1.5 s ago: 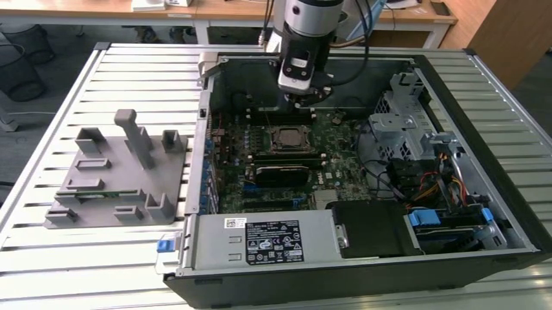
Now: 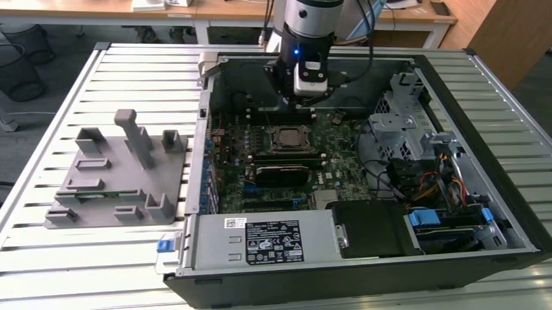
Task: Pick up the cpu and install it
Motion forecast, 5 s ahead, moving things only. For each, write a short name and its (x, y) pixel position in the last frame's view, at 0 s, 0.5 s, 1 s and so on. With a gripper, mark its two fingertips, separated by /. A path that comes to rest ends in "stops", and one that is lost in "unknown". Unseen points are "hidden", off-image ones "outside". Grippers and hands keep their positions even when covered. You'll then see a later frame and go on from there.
gripper: (292, 114)/(292, 114) (292, 115)/(291, 115) (291, 116)/(291, 115) (292, 115)/(291, 115) (293, 115)/(293, 115) (294, 115)/(293, 115) (293, 116)/(293, 116) (294, 116)/(294, 116) (293, 116)/(293, 116) (286, 116)/(286, 116) (277, 116)/(277, 116)

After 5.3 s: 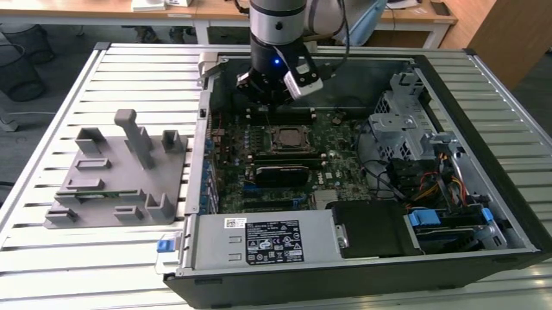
gripper: (271, 117)/(271, 117) (266, 117)/(265, 117) (261, 116)/(261, 116) (259, 115)/(259, 115) (258, 112)/(258, 112) (257, 110)/(256, 110) (257, 110)/(256, 110) (258, 109)/(258, 109) (262, 109)/(262, 109) (267, 109)/(267, 109) (269, 109)/(269, 109)

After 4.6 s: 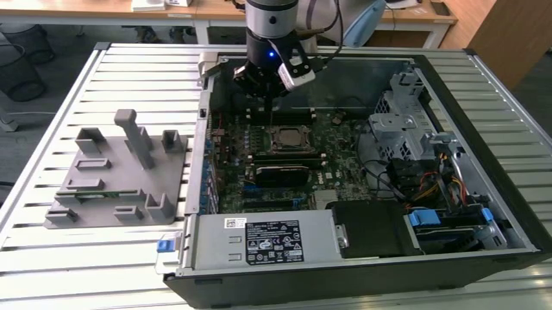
metal CPU socket lever: (272, 116) (275, 117) (278, 118) (282, 119) stops
gripper: (268, 109)/(267, 109) (269, 109)/(269, 109) (270, 109)/(270, 109) (271, 109)/(271, 109) (271, 109)/(271, 109) (274, 109)/(273, 109) (274, 109)/(274, 109) (274, 109)/(274, 109) (274, 109)/(274, 109) (277, 110)/(277, 110) (283, 112)/(282, 112)

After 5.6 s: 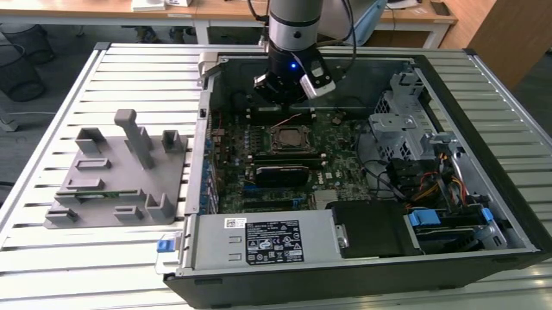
gripper: (284, 115)/(284, 115) (287, 114)/(286, 114) (288, 115)/(288, 115) (290, 115)/(289, 115) (292, 116)/(291, 116) (293, 119)/(293, 119) (294, 121)/(294, 121) (295, 122)/(294, 122) stops

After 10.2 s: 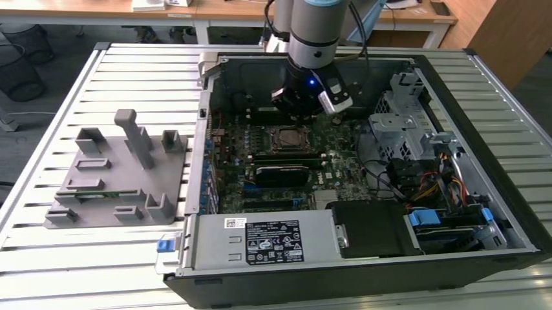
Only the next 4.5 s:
gripper: (298, 126)/(298, 126) (299, 125)/(298, 125) (300, 122)/(299, 122) (301, 128)/(300, 128) (301, 131)/(301, 131) (301, 128)/(301, 128) (301, 134)/(301, 134) (302, 140)/(302, 140) (296, 143)/(296, 143) (287, 144)/(287, 144)

